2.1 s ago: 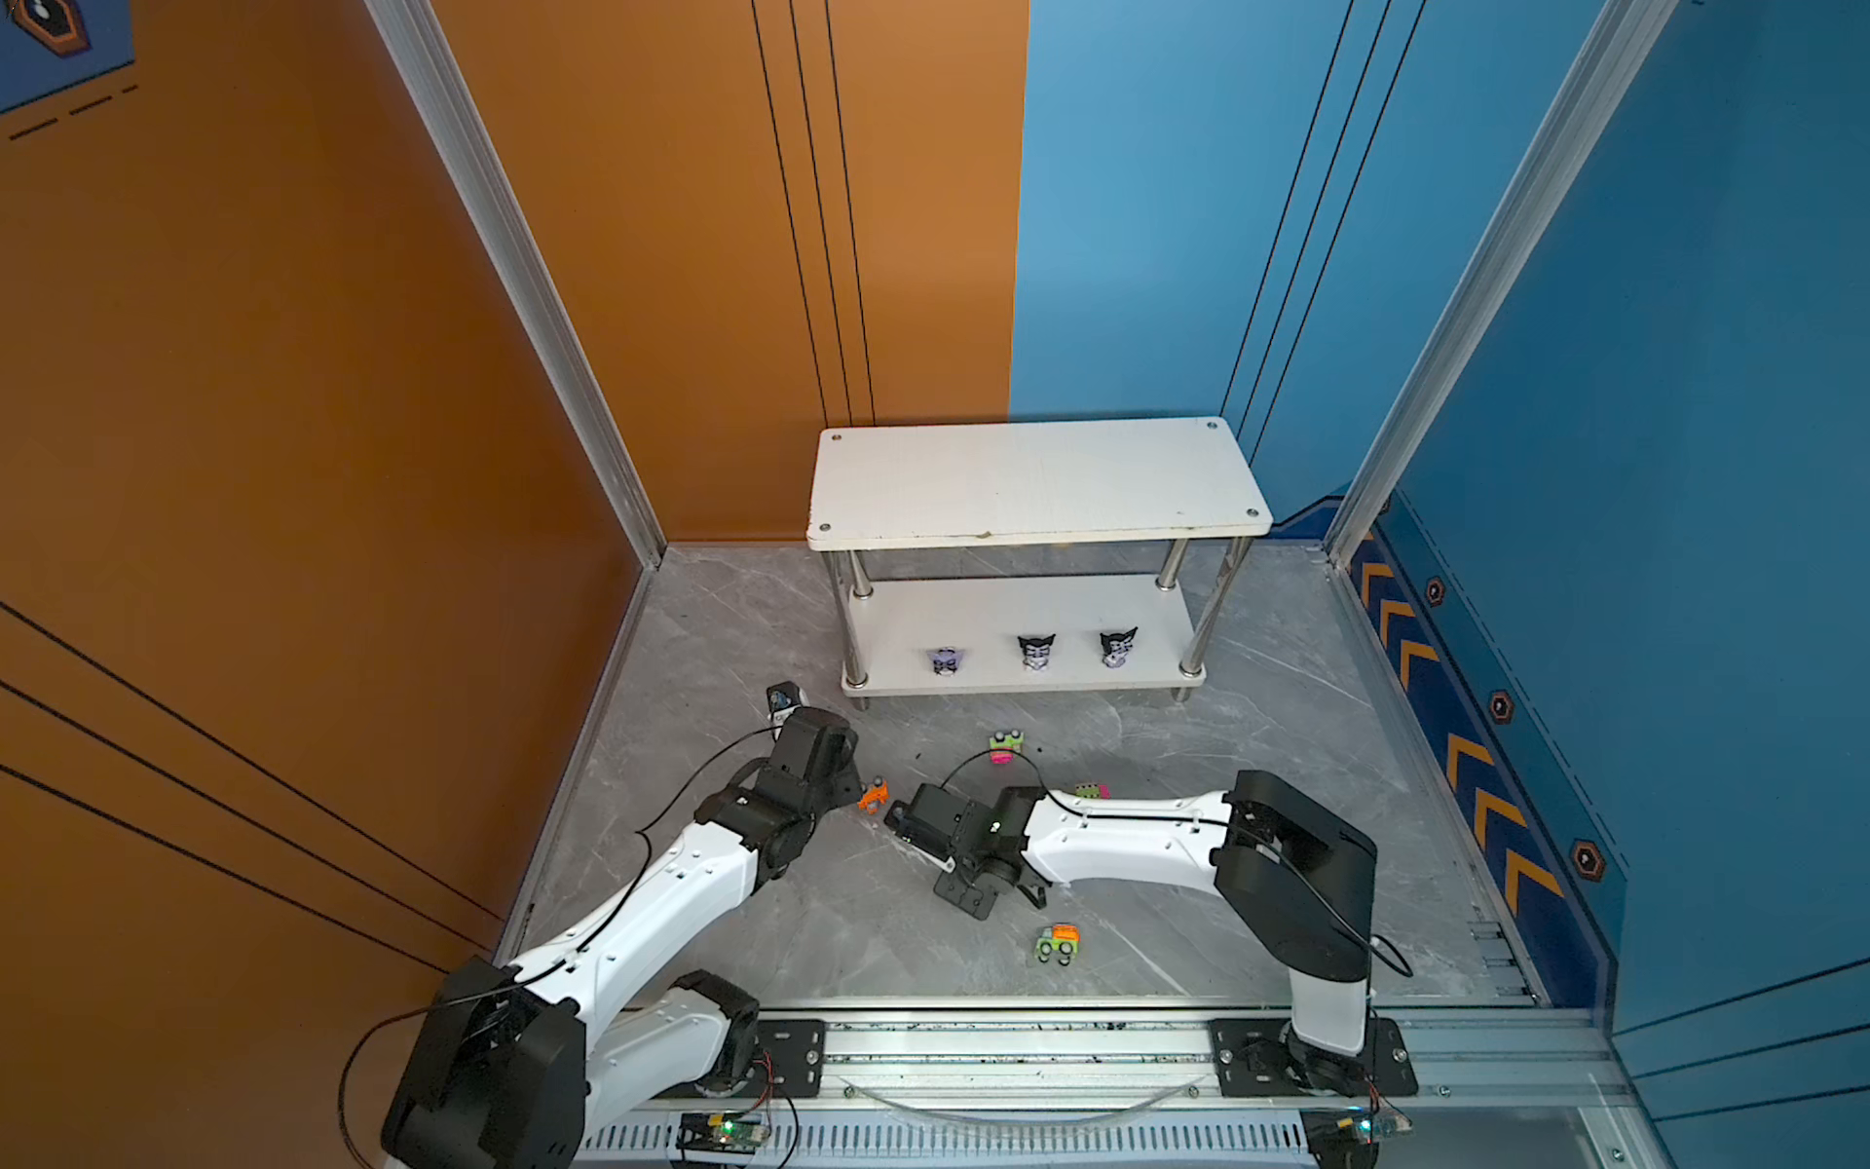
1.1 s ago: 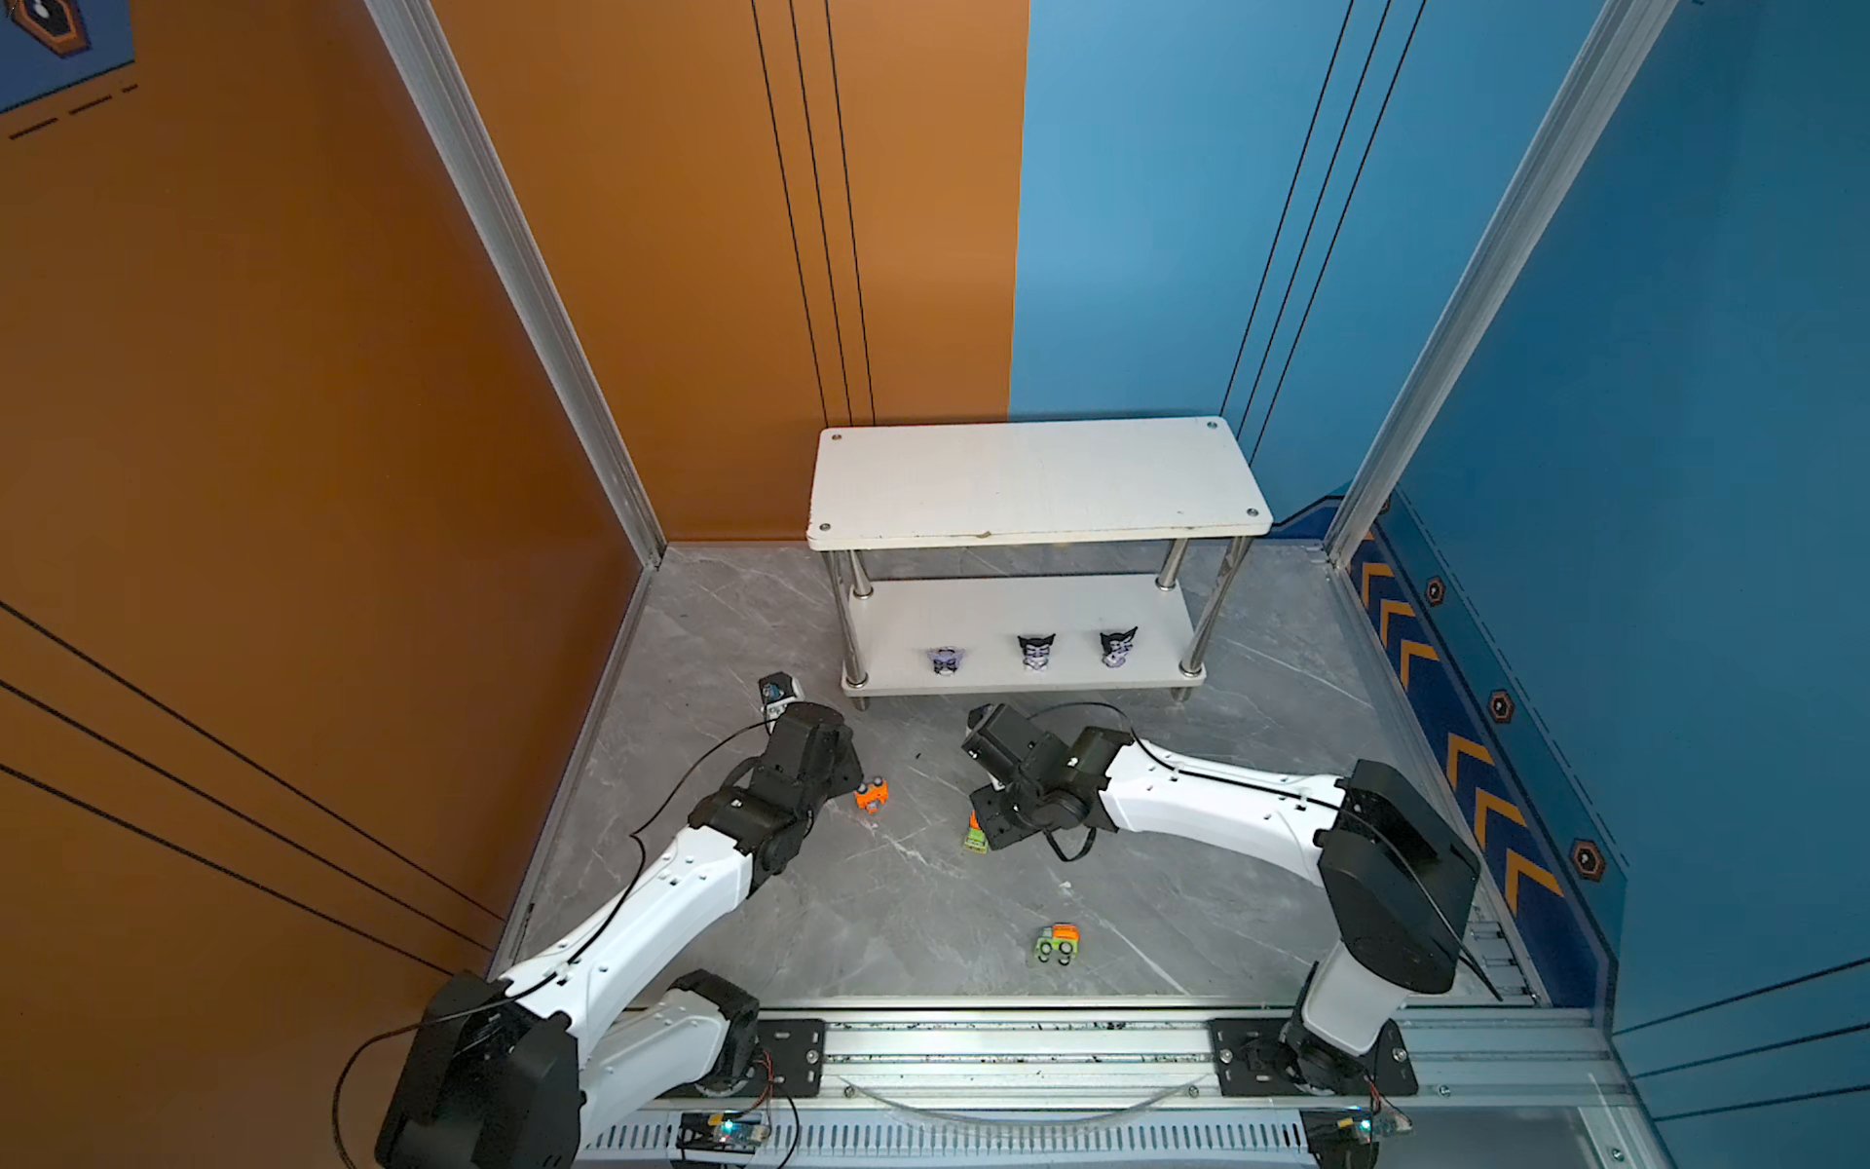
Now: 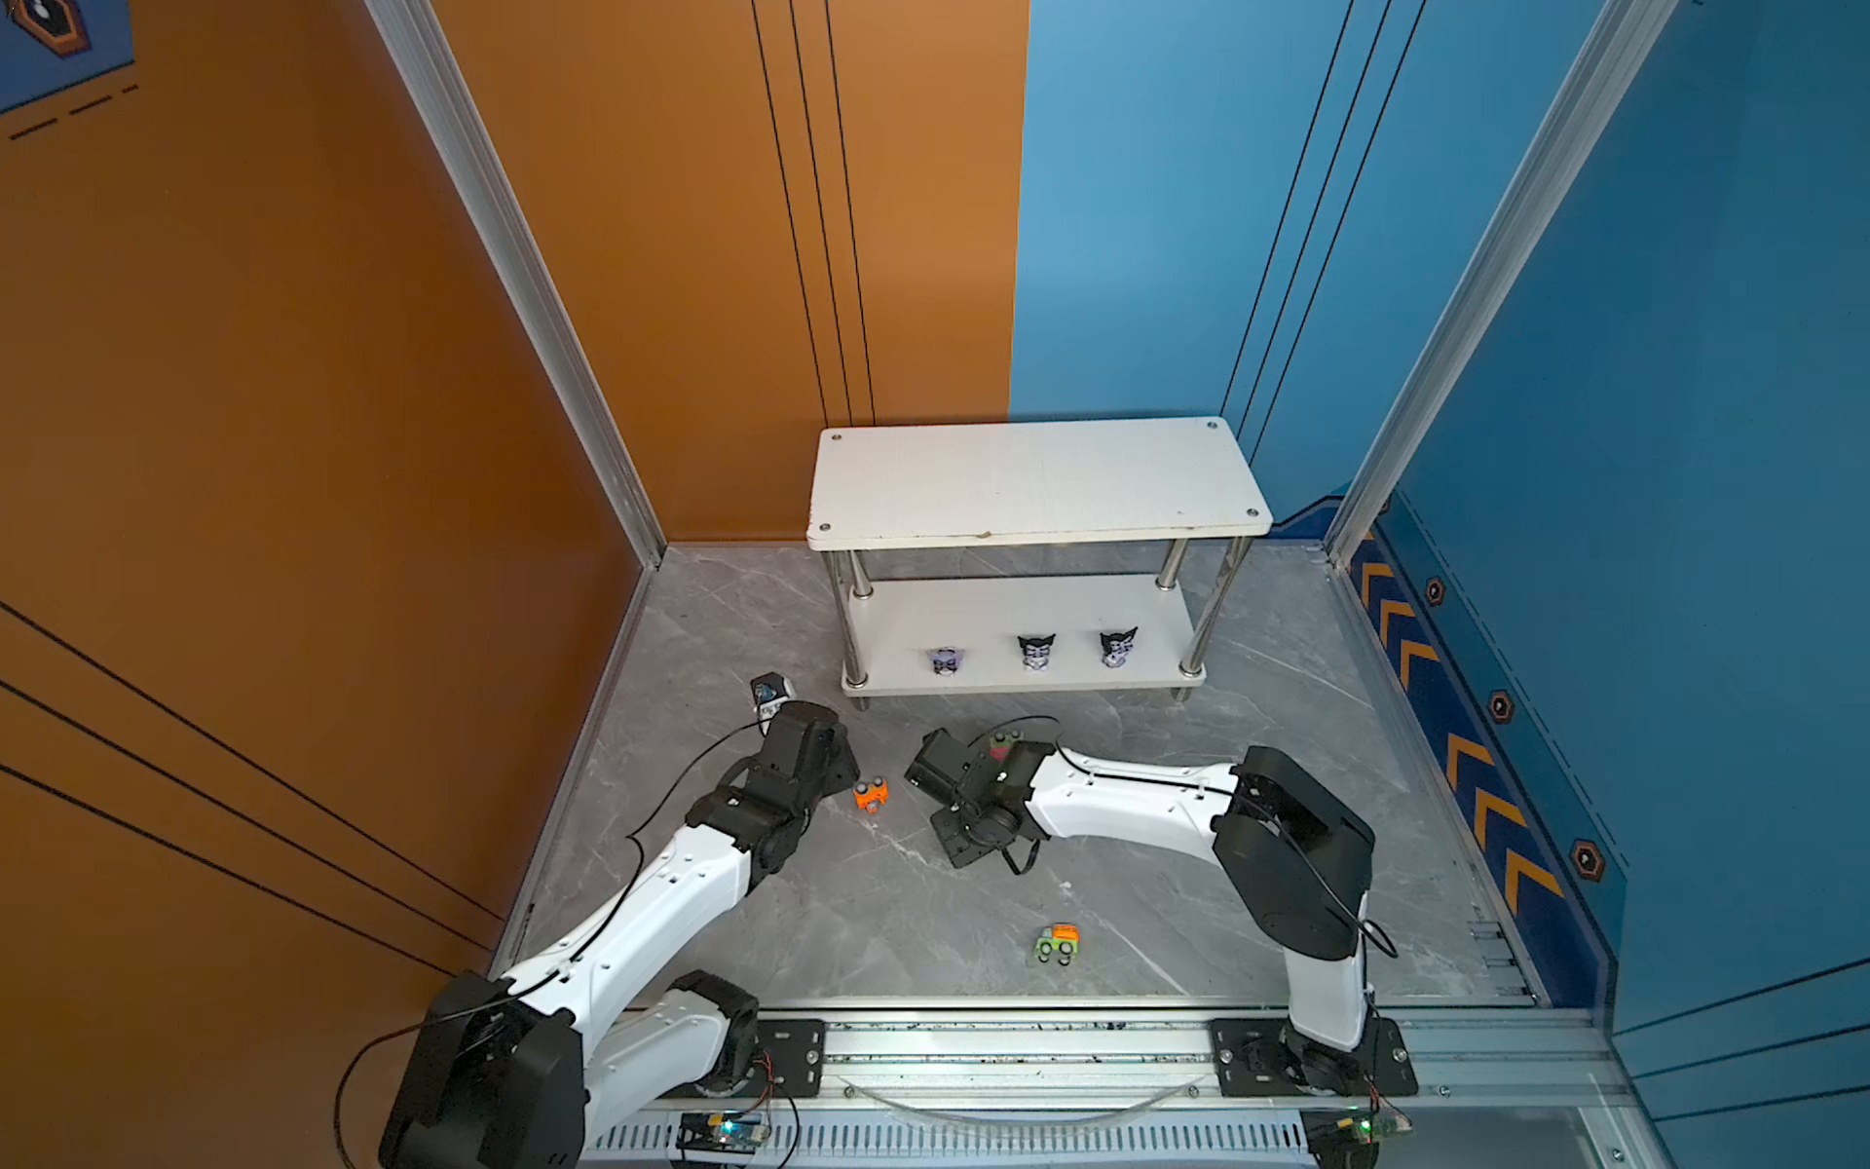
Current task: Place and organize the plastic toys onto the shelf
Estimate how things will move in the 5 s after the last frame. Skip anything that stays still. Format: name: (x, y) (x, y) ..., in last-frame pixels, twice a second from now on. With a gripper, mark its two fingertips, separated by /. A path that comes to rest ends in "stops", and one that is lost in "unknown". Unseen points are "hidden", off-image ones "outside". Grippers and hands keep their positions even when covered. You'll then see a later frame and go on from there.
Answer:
orange and green toy truck: hidden (1093, 628) (1178, 547) hidden hidden hidden hidden hidden hidden (1207, 491) hidden
robot's right gripper: (961, 835)/(975, 828) (1028, 724)/(1044, 717) (1187, 537)/(1208, 533) (1205, 492)/(1225, 490) (1209, 488)/(1229, 487) (1200, 495)/(1229, 494) (1203, 492)/(1225, 492) (1197, 488)/(1224, 488) (1179, 488)/(1221, 487) (1213, 470)/(1260, 470) (1191, 490)/(1231, 489)

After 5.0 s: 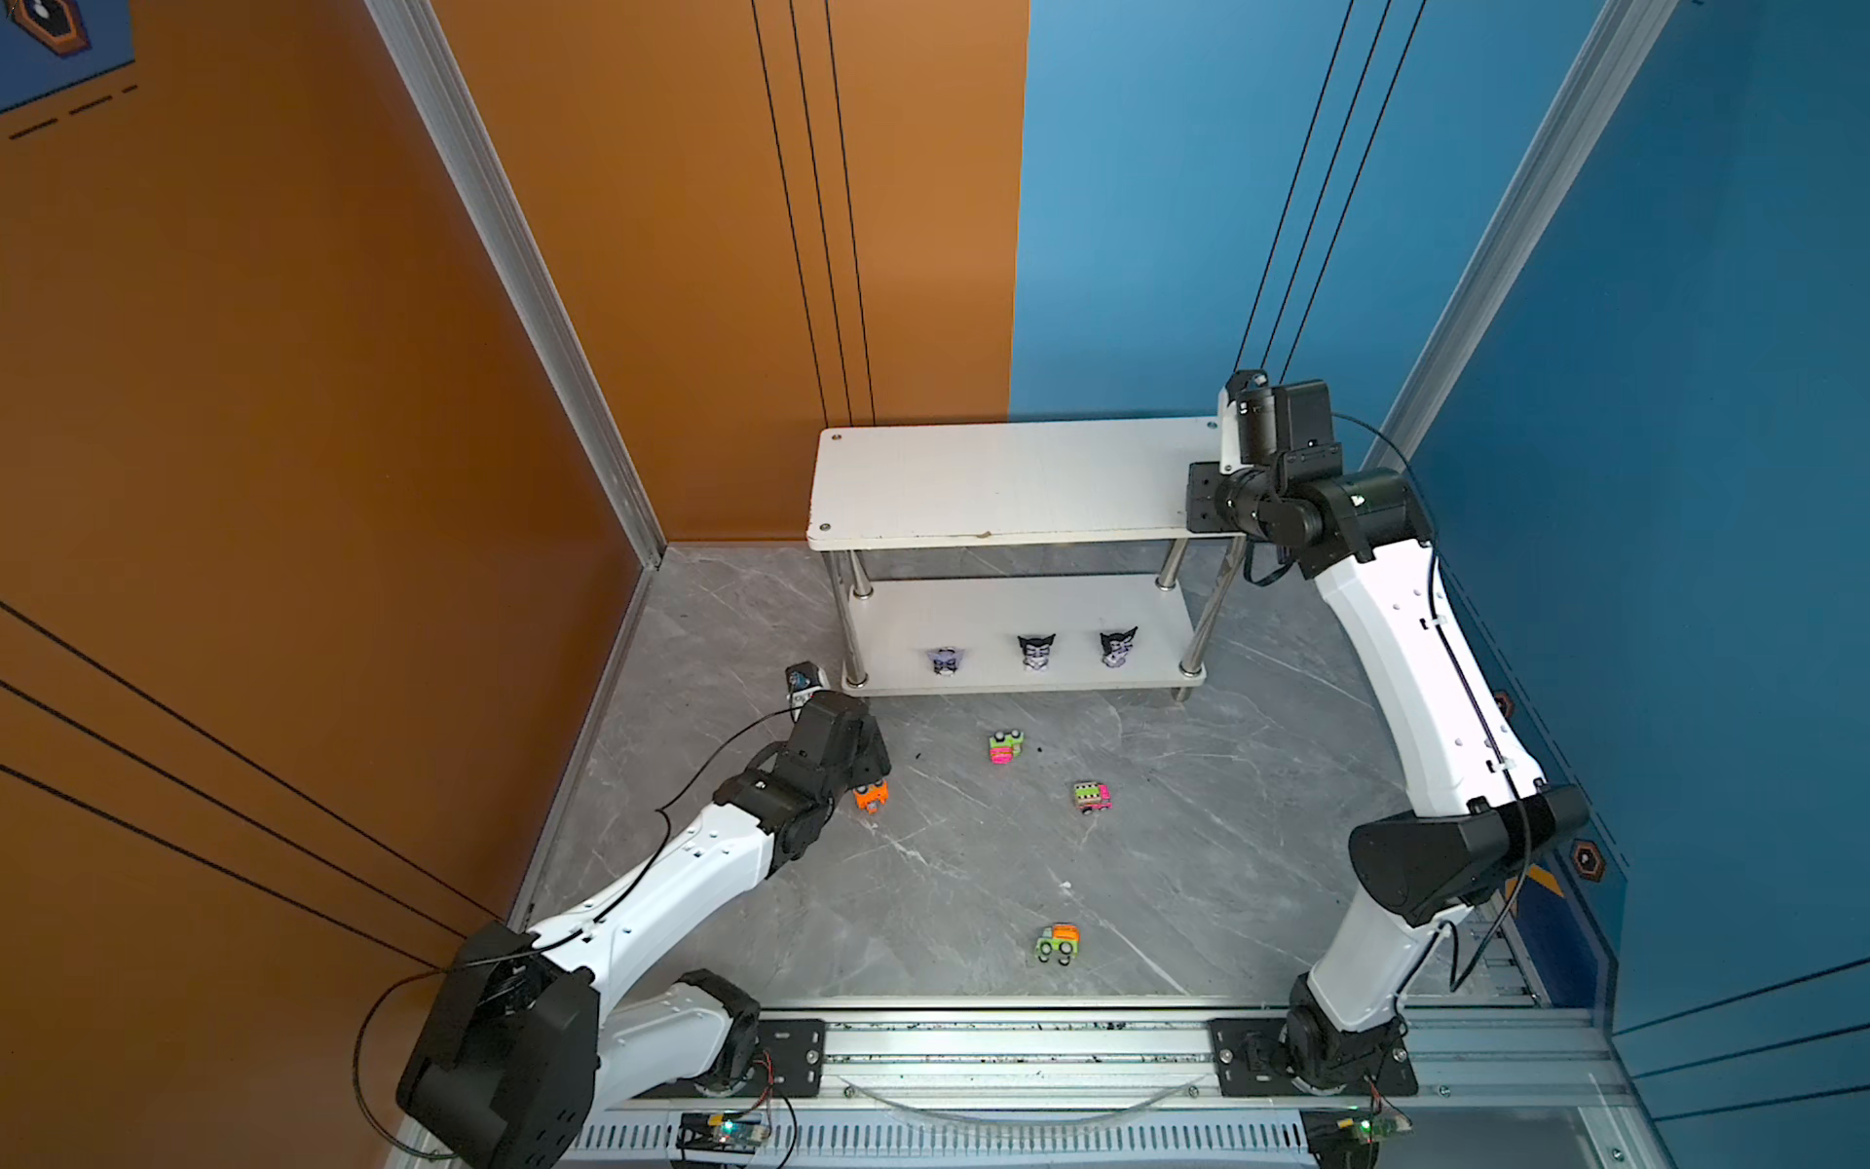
pink and green toy truck: (1090, 795) (1090, 795) (1090, 795) (1090, 795) (1090, 795) hidden hidden hidden (1125, 599) (1129, 508) hidden
robot's left gripper: (824, 746)/(876, 732) (826, 743)/(877, 729) (828, 739)/(880, 725) (906, 764)/(955, 764) (969, 752)/(1009, 757) (941, 734)/(982, 735) (936, 731)/(978, 732) (936, 732)/(978, 732) (933, 726)/(976, 727) (924, 726)/(967, 727) (911, 727)/(955, 727)
robot's right gripper: (1191, 490)/(1231, 489) (1193, 491)/(1219, 490) (1182, 492)/(1223, 490) (1222, 556)/(1264, 555) (1149, 755)/(1181, 744) (1091, 815)/(1125, 796) (1080, 794)/(1107, 779) (1089, 789)/(1103, 783) (1080, 712)/(1097, 703) (1116, 503)/(1139, 494) (1120, 471)/(1141, 465)

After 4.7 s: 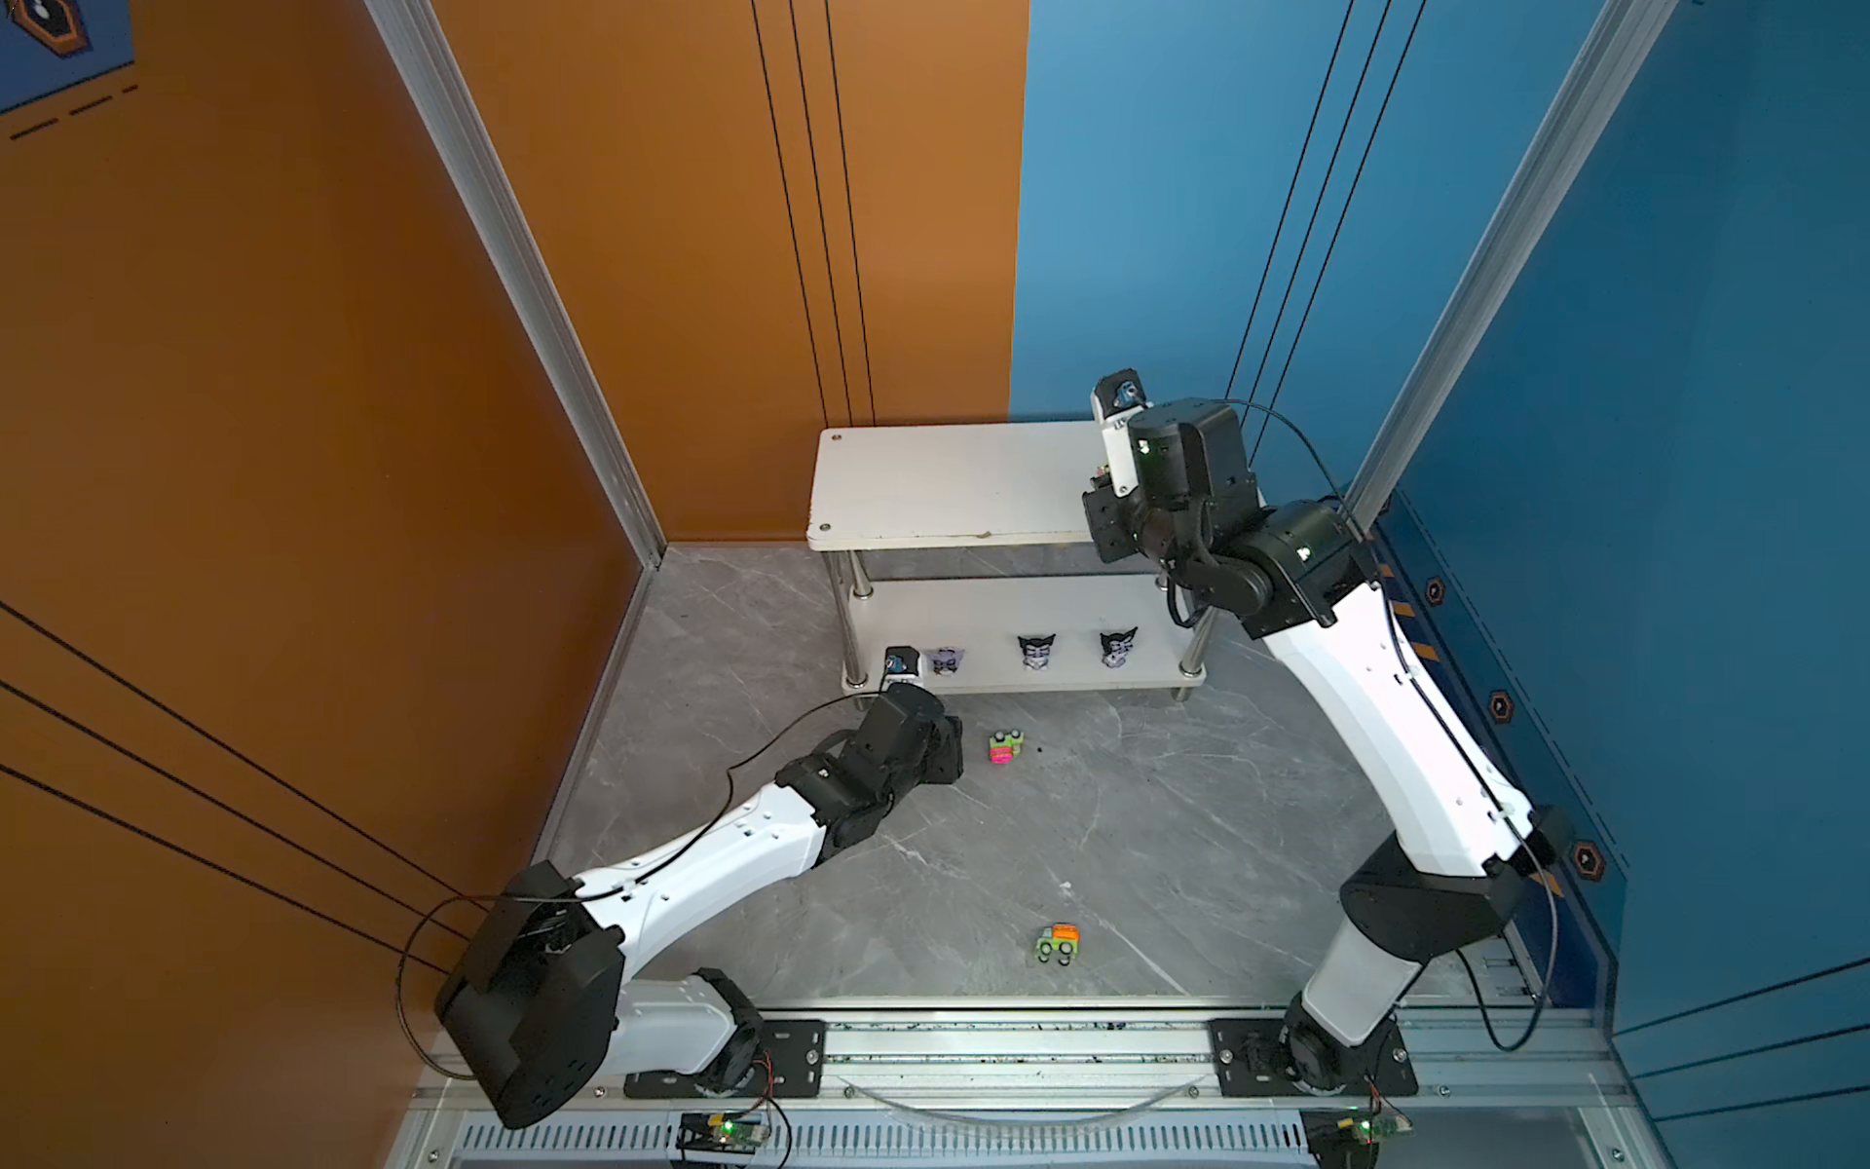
robot's right gripper: (1103, 484)/(1125, 476) (1121, 472)/(1142, 468) (1099, 494)/(1119, 492) (1095, 495)/(1120, 493) (1091, 498)/(1117, 496) (1091, 498)/(1117, 496) (1106, 492)/(1127, 491) (1103, 492)/(1136, 491) (1097, 495)/(1139, 492) (1125, 569)/(1167, 562) (1072, 806)/(1073, 806)

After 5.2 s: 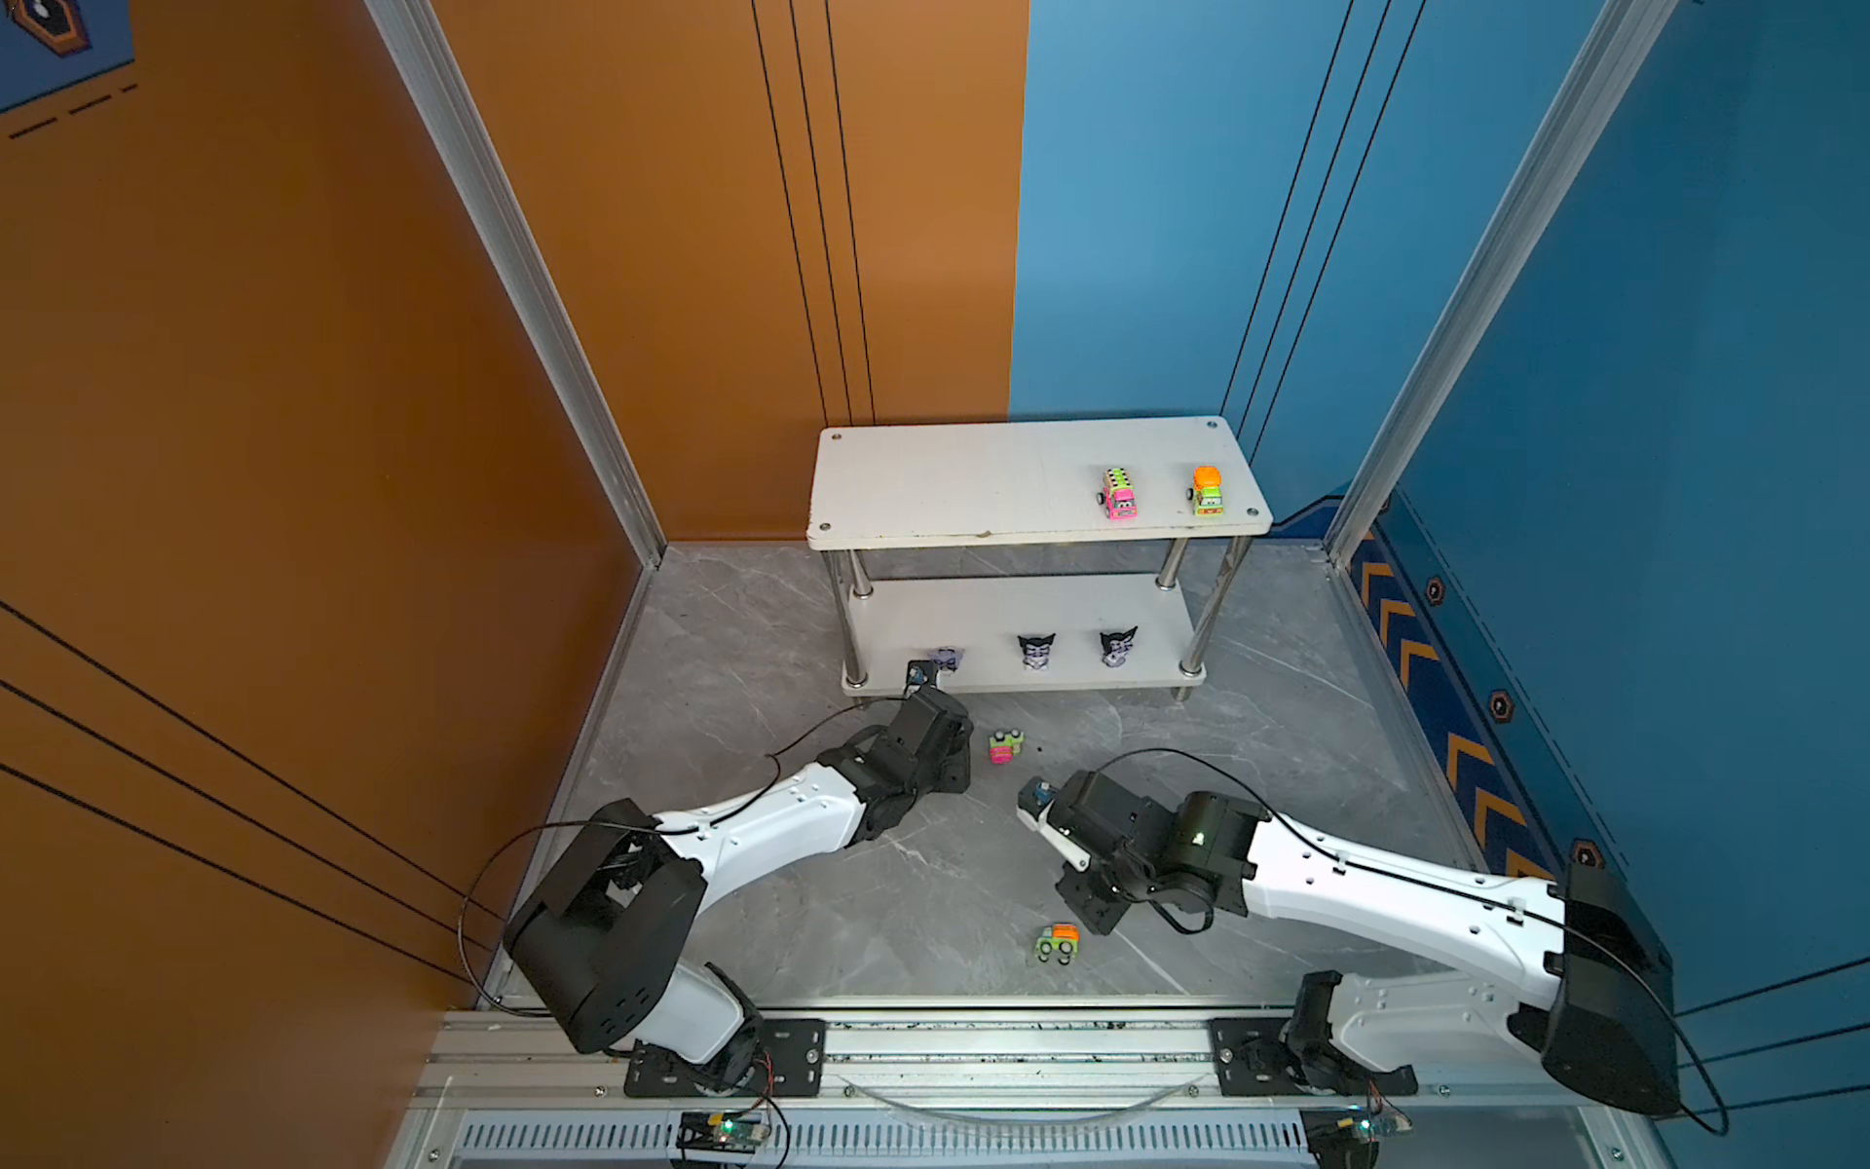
orange and green toy truck: (1058, 944) hidden hidden (1017, 833) hidden hidden (1043, 853) (1060, 860) hidden hidden hidden
robot's left gripper: (926, 745)/(965, 746) (905, 732)/(947, 730) (888, 731)/(930, 727) (878, 725)/(921, 720) (877, 722)/(920, 717) (877, 722)/(920, 717) (877, 723)/(920, 717) (879, 727)/(922, 723) (879, 728)/(924, 724) (874, 727)/(920, 721) (860, 725)/(906, 718)
robot's right gripper: (1069, 883)/(1070, 882) (1058, 966)/(1074, 940) (1042, 884)/(1062, 863) (1043, 807)/(1044, 806) (1013, 832)/(1014, 831) (1019, 837)/(1019, 837) (1049, 850)/(1050, 850) (1088, 857)/(1089, 857) (1057, 851)/(1093, 840) (1052, 863)/(1079, 855) (1042, 831)/(1058, 825)

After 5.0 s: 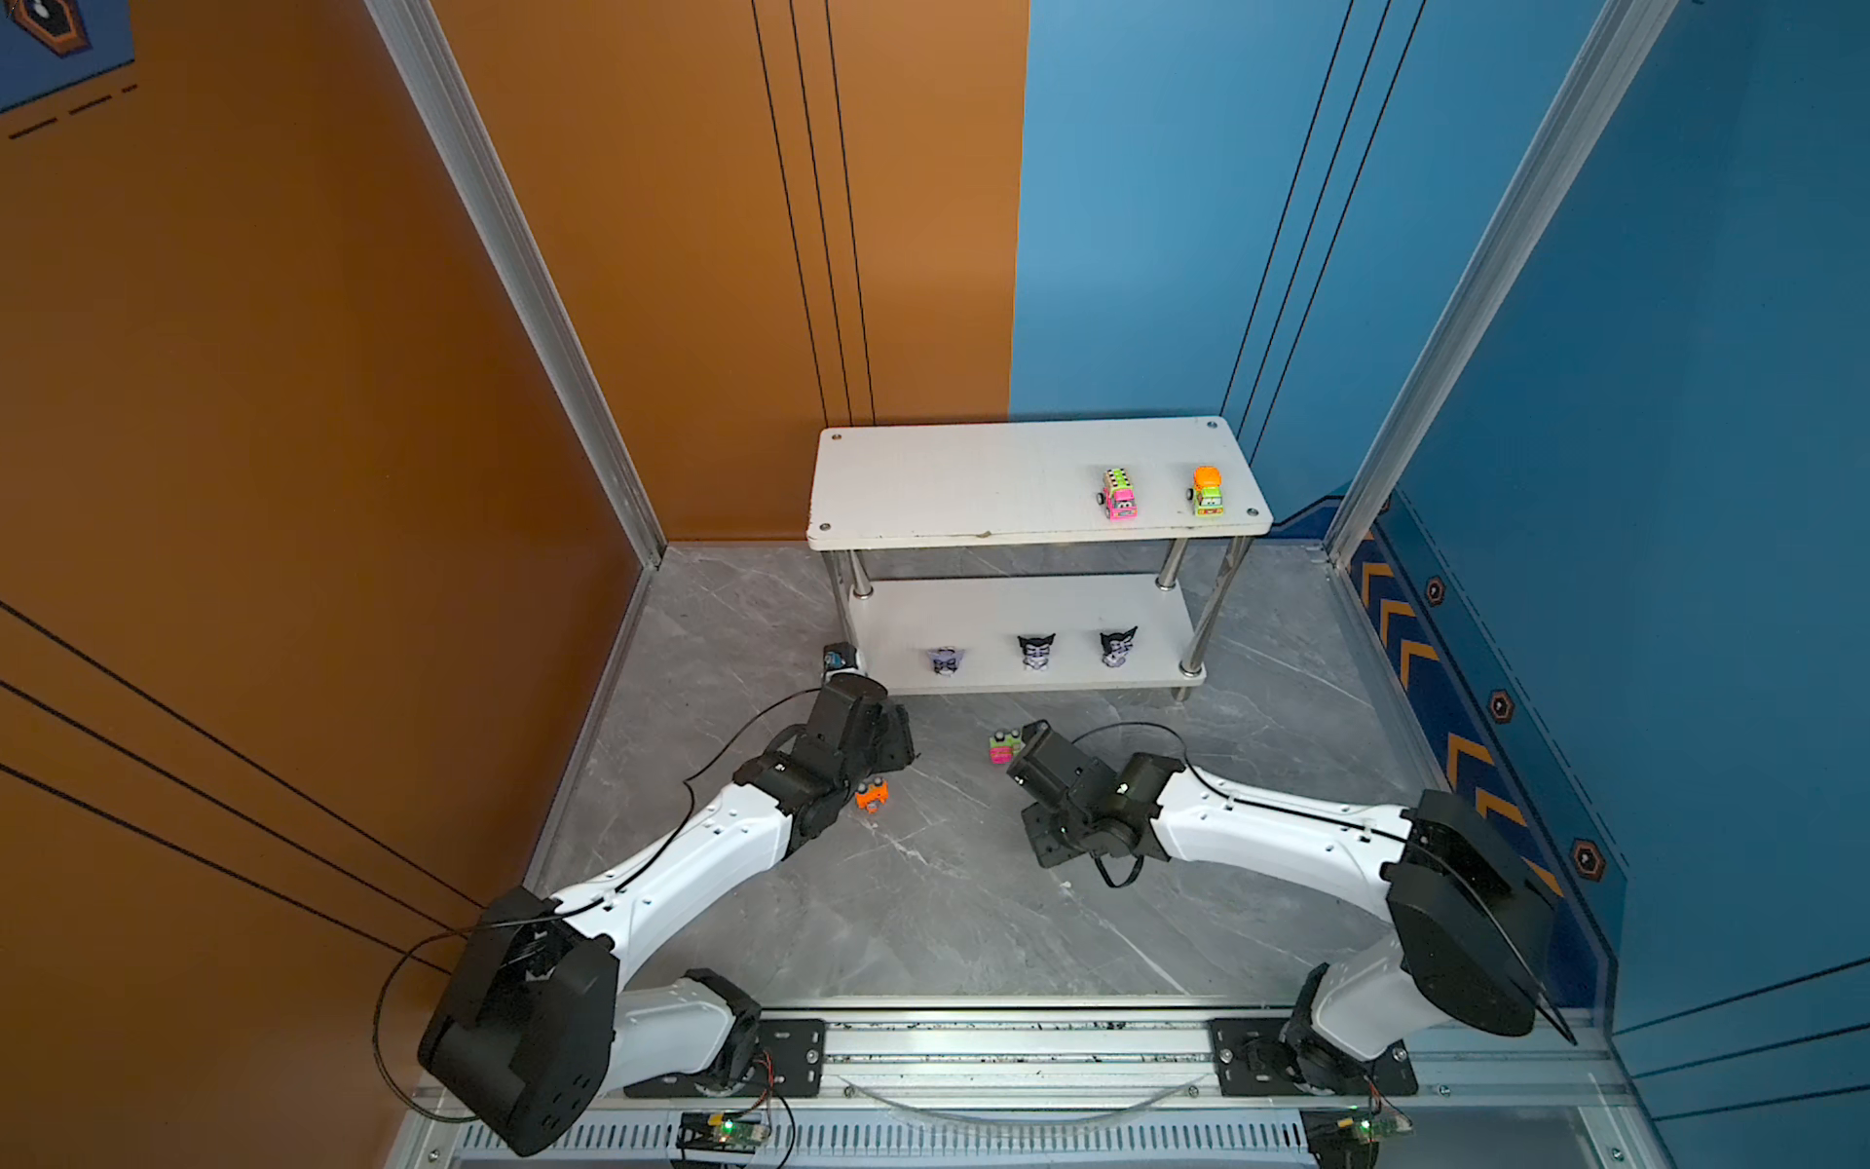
orange and green toy truck: hidden (1063, 497) hidden hidden hidden hidden hidden hidden hidden hidden (1011, 494)
robot's left gripper: (860, 725)/(906, 718) (854, 724)/(901, 716) (848, 733)/(895, 726) (849, 739)/(896, 732) (850, 742)/(897, 735) (849, 742)/(897, 735) (848, 741)/(895, 734) (847, 741)/(894, 734) (846, 739)/(893, 731) (842, 738)/(890, 730) (826, 753)/(872, 746)
robot's right gripper: (1042, 831)/(1058, 825) (1064, 565)/(1085, 560) (1017, 504)/(1036, 500) (1034, 497)/(1053, 494) (1030, 489)/(1051, 487) (1025, 498)/(1046, 496) (1012, 498)/(1034, 497) (996, 494)/(1021, 493) (978, 495)/(1021, 494) (987, 473)/(1038, 472) (1023, 558)/(1041, 553)

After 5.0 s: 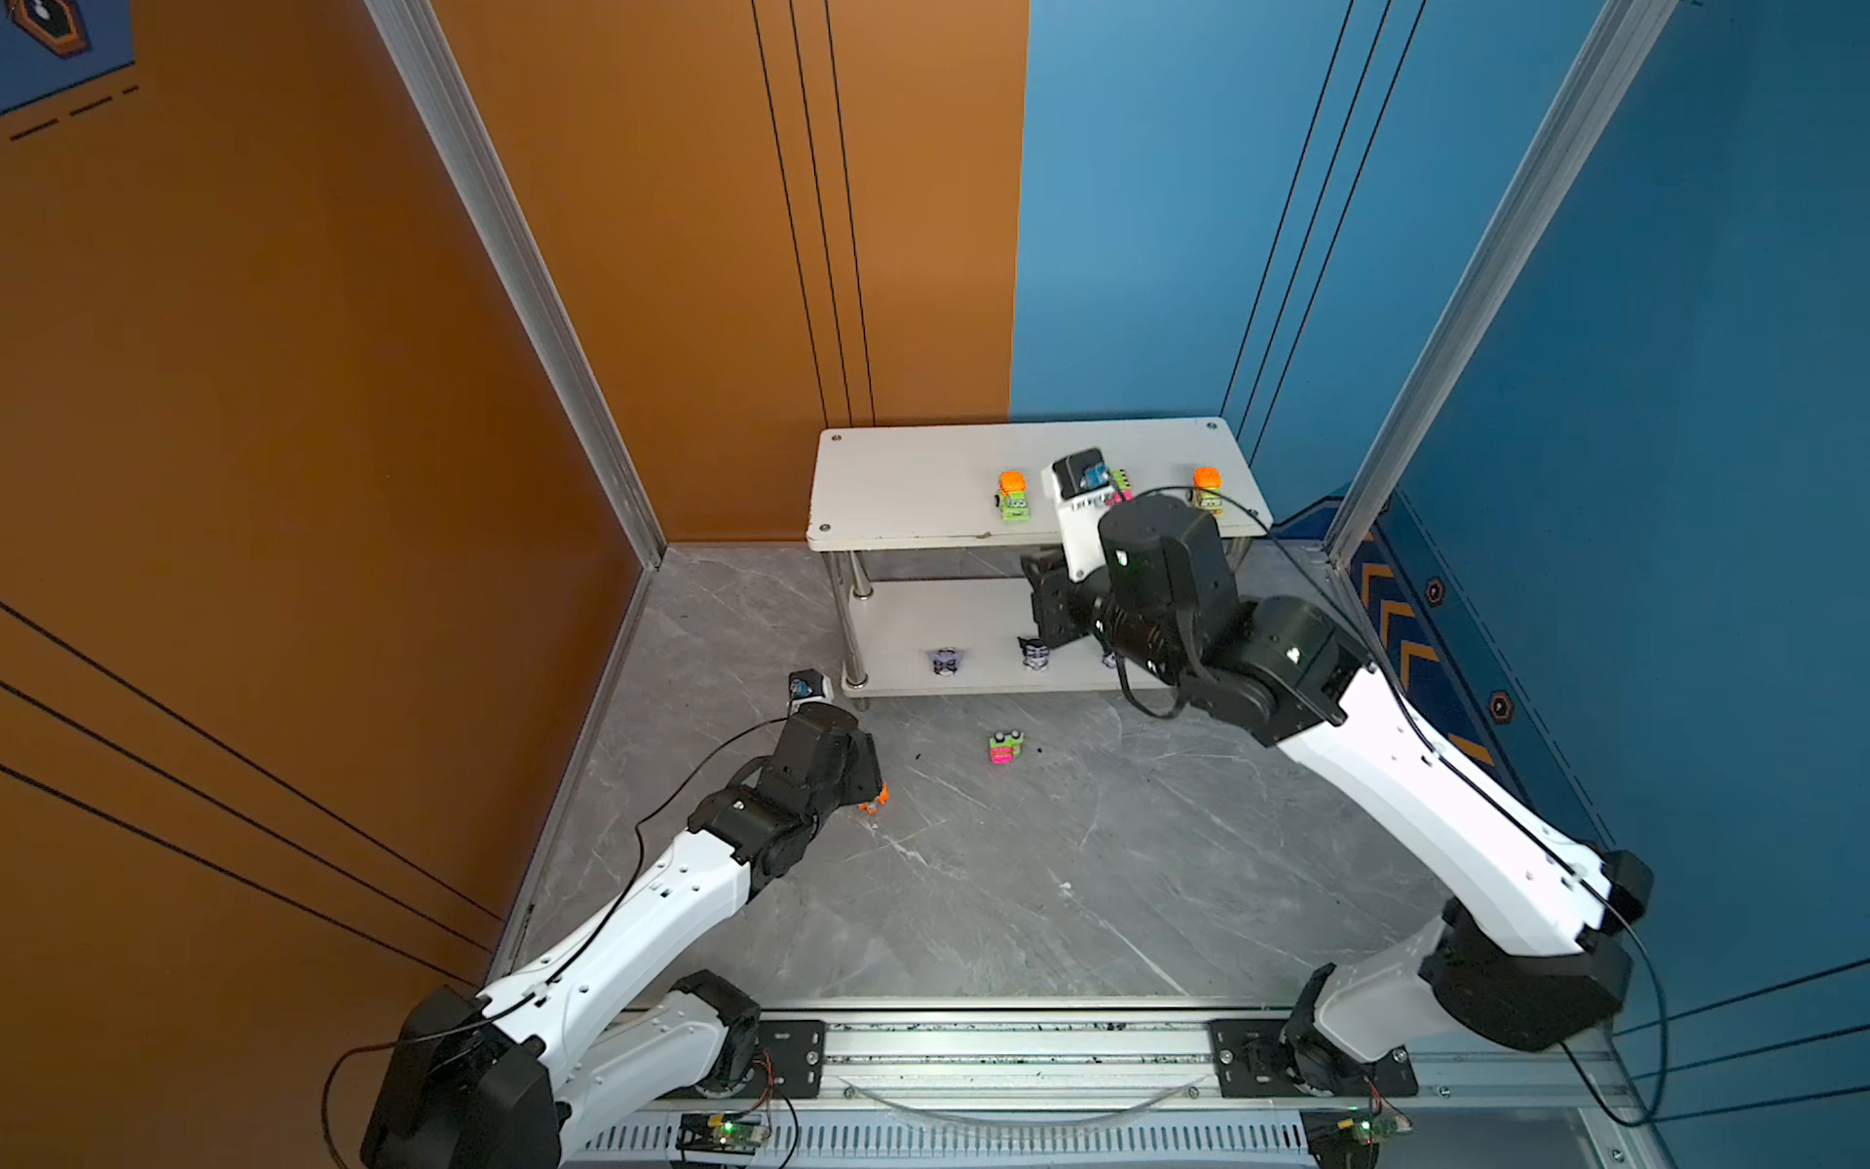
pink and green toy truck: (1005, 748) hidden (1005, 748) (1005, 748) (1005, 748) hidden hidden hidden (1028, 792) stops
robot's left gripper: (826, 753)/(872, 746) (836, 802)/(871, 794) (874, 766)/(910, 760) (960, 735)/(993, 737) (998, 711)/(1034, 715) (1004, 727)/(1041, 732) (1023, 743)/(1059, 748) (1039, 768)/(1075, 776) (925, 715)/(964, 717) (894, 724)/(933, 722) (897, 730)/(935, 728)
robot's right gripper: (1023, 558)/(1041, 553) (990, 747)/(991, 746) (1028, 761)/(1028, 760) (1063, 761)/(1064, 761) (1086, 760)/(1087, 760) (1089, 755)/(1089, 755) (1102, 752)/(1103, 752) (1129, 744)/(1131, 744) (1038, 767)/(1039, 767) stops

